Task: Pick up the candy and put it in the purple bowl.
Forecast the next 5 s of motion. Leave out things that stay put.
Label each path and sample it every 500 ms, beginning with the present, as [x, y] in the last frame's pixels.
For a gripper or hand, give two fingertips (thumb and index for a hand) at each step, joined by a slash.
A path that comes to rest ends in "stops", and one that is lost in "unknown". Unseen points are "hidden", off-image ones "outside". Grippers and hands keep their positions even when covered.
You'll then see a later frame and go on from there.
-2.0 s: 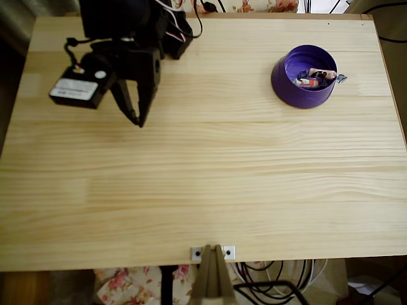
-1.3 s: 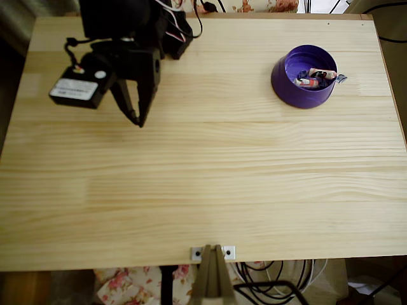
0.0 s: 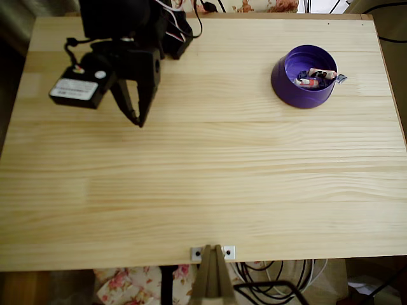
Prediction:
wrapped candy: hidden hidden hidden hidden hidden hidden [347, 117] [284, 133] [223, 143] [174, 134] [125, 126]
human hand: outside outside outside outside outside outside [349, 107]/[361, 106] [318, 112]/[311, 115] [293, 116]/[272, 123] outside outside

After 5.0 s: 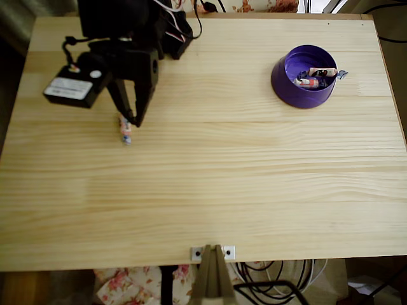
wrapped candy: [125, 126] [125, 126] [125, 126] [125, 126] [125, 126] [125, 126] [125, 126] [125, 126] [130, 124] [136, 126] [129, 122]
gripper: [139, 128]/[139, 128] [141, 128]/[141, 128] [143, 128]/[143, 128] [141, 127]/[140, 127] [149, 116]/[149, 116] [132, 116]/[122, 116] [130, 124]/[110, 122] [133, 119]/[114, 118] [142, 119]/[124, 119] [142, 122]/[134, 122] [135, 124]/[127, 124]

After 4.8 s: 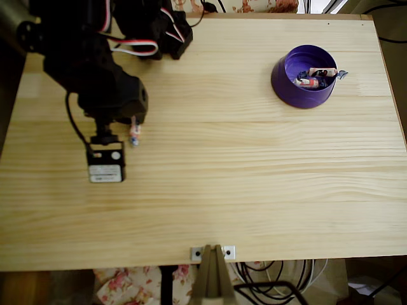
wrapped candy: [135, 127] [119, 114] [153, 83] [203, 48] [300, 11] [317, 30] [331, 43] [319, 62] [311, 66] stops
gripper: [140, 124]/[133, 124] [128, 113]/[120, 113] [120, 100]/[109, 98] [209, 50]/[197, 54] [304, 7]/[294, 16] [321, 31]/[315, 38] [330, 43]/[324, 50] [331, 40]/[319, 53] [328, 55]/[327, 56] [189, 142]/[189, 142] [139, 136]/[139, 136]

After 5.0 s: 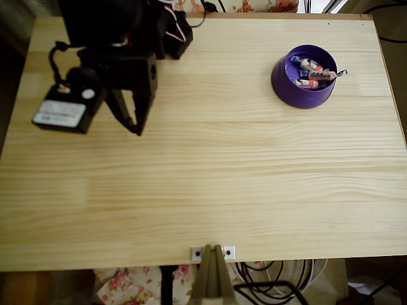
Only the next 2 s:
gripper: [139, 136]/[139, 136] [139, 128]/[139, 128] stops

